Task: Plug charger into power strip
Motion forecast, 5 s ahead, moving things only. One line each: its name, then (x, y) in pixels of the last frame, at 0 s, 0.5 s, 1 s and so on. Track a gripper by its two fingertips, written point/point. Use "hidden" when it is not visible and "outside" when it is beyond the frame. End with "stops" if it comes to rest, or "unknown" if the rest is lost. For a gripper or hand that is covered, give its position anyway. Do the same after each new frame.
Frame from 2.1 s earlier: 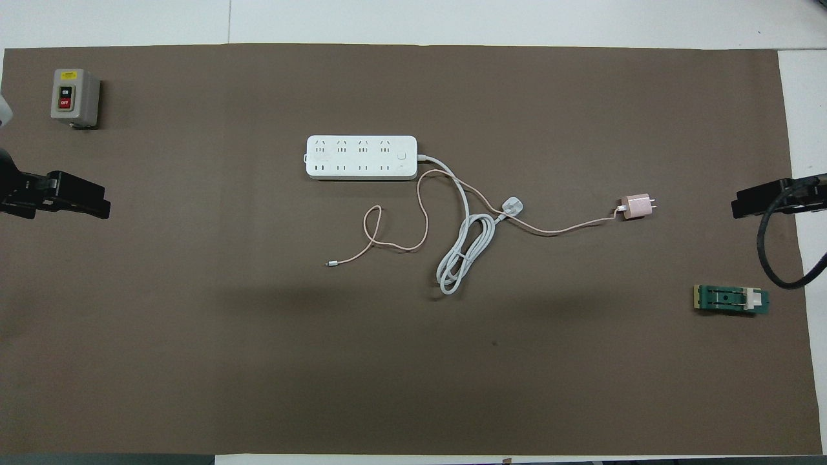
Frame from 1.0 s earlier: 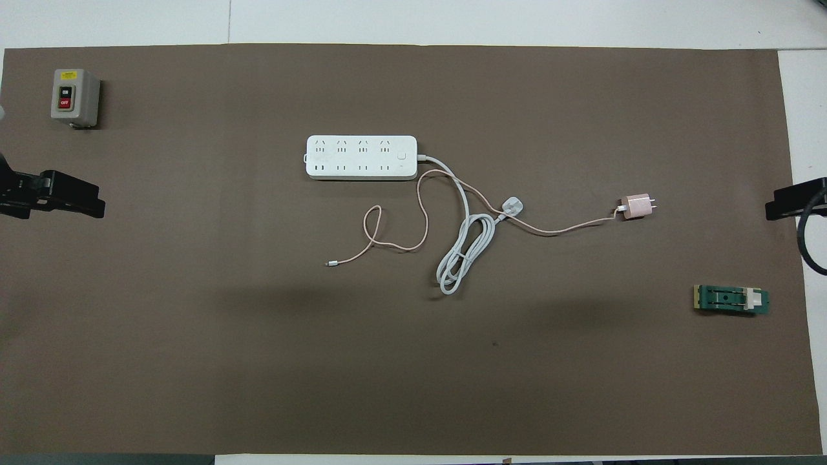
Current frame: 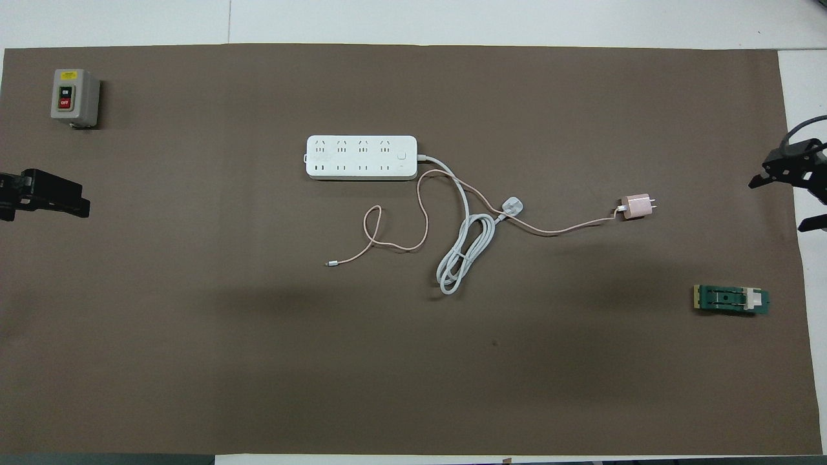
pink charger with cable: (636, 205) (636, 205) (636, 205) (636, 205) (636, 205) (636, 205) (636, 205) (636, 206) (622, 194) (610, 179) (579, 179)
robot's left gripper: (80, 209)/(10, 213) (81, 209)/(10, 214) (81, 209)/(10, 214) (81, 209)/(10, 214) (81, 210)/(10, 214) (81, 210)/(10, 214) (81, 210)/(10, 214) (81, 210)/(10, 214) (81, 210)/(10, 214) (84, 210)/(14, 214) (118, 215)/(56, 218)
robot's right gripper: (798, 222)/(753, 180) (733, 212)/(712, 162) (688, 217)/(675, 171) (666, 214)/(657, 170) (654, 220)/(645, 177) (650, 225)/(640, 182) (647, 228)/(637, 187) (642, 217)/(636, 196) (627, 209)/(621, 188) (615, 190)/(609, 167) (601, 193)/(595, 167)

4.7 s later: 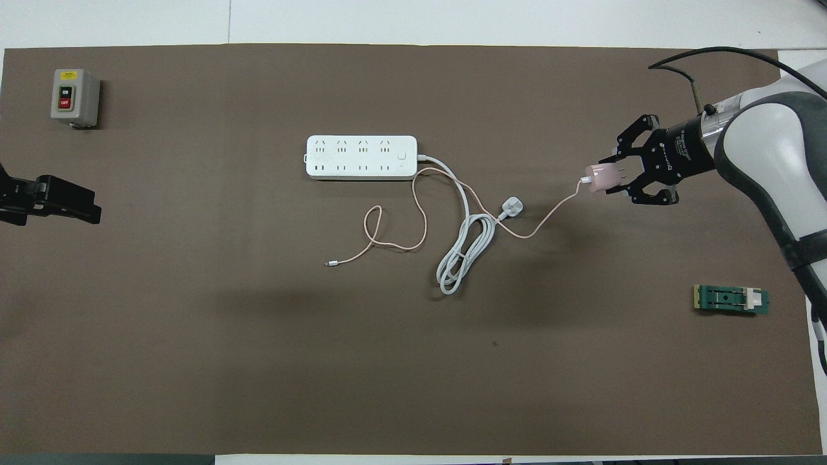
pink charger with cable: (603, 177) (560, 181) (511, 185) (434, 194) (403, 198) (400, 200) (400, 200) (401, 200) (402, 200) (397, 196) (381, 178)
robot's left gripper: (90, 215)/(20, 217) (136, 208)/(87, 219) (183, 179)/(174, 202) (275, 158)/(286, 183) (345, 169)/(352, 187) (368, 176)/(377, 194) (385, 183)/(384, 200) (396, 189)/(392, 203) (405, 200)/(400, 207) (404, 201)/(400, 206) (382, 177)/(379, 186)
robot's right gripper: (610, 190)/(604, 165) (578, 196)/(572, 168) (504, 204)/(499, 173) (428, 210)/(426, 178) (410, 218)/(408, 186) (408, 219)/(405, 187) (409, 218)/(406, 187) (410, 217)/(408, 186) (411, 217)/(408, 186) (409, 218)/(407, 186) (418, 228)/(415, 166)

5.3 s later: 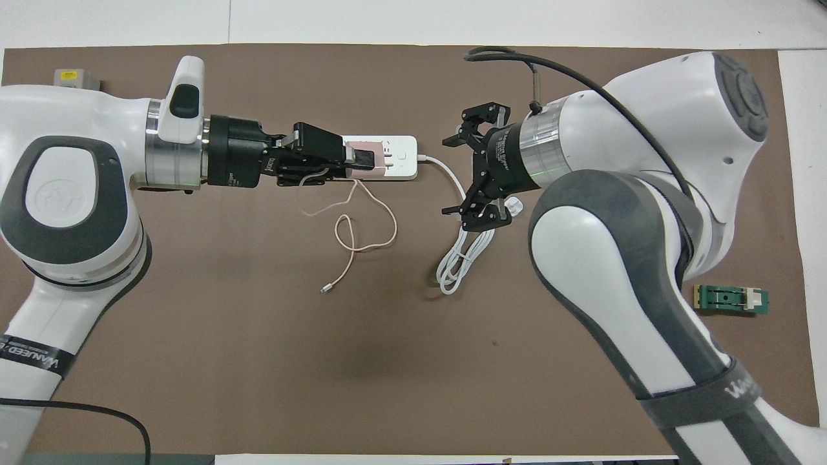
pink charger with cable: (366, 159) (332, 163) (339, 205) (327, 210) (315, 205) (287, 179) (285, 164) (299, 162) hidden hidden hidden
robot's left gripper: (368, 158)/(360, 166) (332, 170)/(320, 174) (342, 208)/(327, 208) (334, 221)/(317, 217) (311, 213)/(298, 201) (275, 185)/(266, 171) (282, 175)/(275, 160) (297, 168)/(290, 153) (296, 173)/(290, 158) (311, 173)/(306, 158) (309, 170)/(304, 155)
robot's right gripper: (449, 208)/(450, 146) (529, 195)/(520, 135) (613, 192)/(584, 141) (663, 189)/(618, 149) (708, 182)/(648, 159) (737, 179)/(671, 172) (757, 203)/(686, 204) (776, 220)/(705, 223) (794, 221)/(722, 222) (796, 212)/(724, 213) (798, 213)/(725, 213)

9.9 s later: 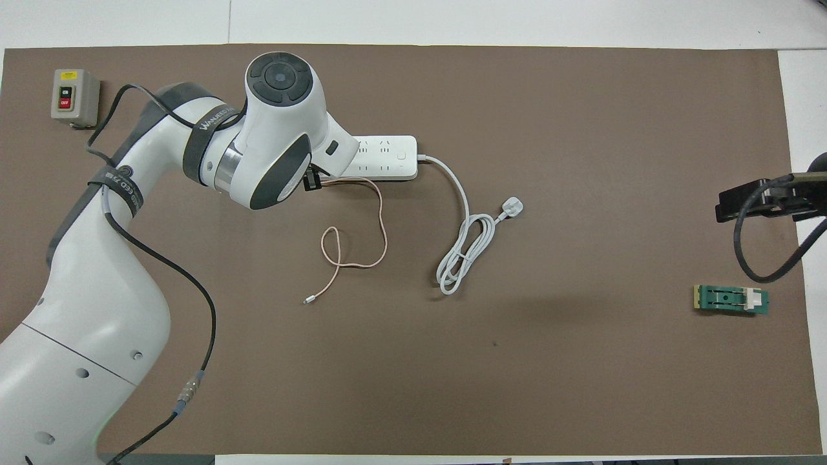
robot's left gripper: (311, 172)/(307, 157) (311, 173)/(309, 158) (311, 173)/(310, 158) (312, 172)/(310, 158) (312, 172)/(312, 158) (312, 173)/(311, 158) (312, 173)/(311, 158) (328, 200)/(323, 161) (332, 201)/(325, 160) (335, 214)/(325, 171) (294, 236)/(278, 186)

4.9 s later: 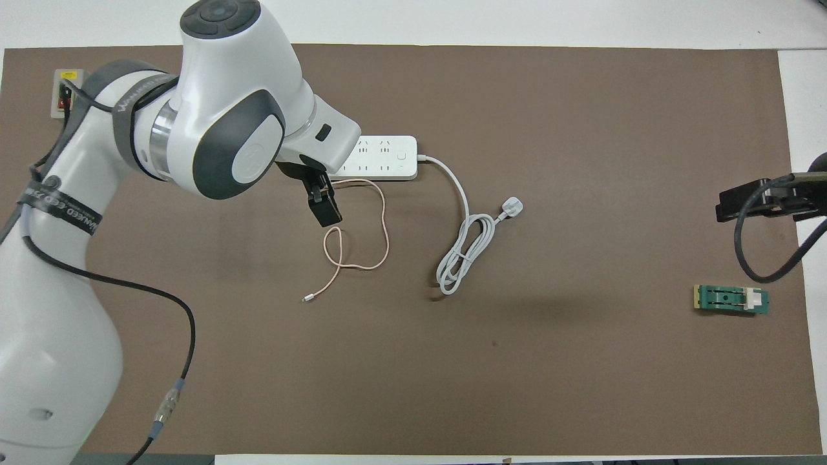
robot's left gripper: (317, 231)/(303, 181) (214, 243)/(194, 188) (75, 272)/(46, 217) (84, 275)/(38, 229) (80, 275)/(30, 233) (83, 255)/(17, 229) (33, 256)/outside (67, 253)/outside (76, 228)/(5, 234) (79, 226)/(7, 231) (85, 225)/(13, 229)

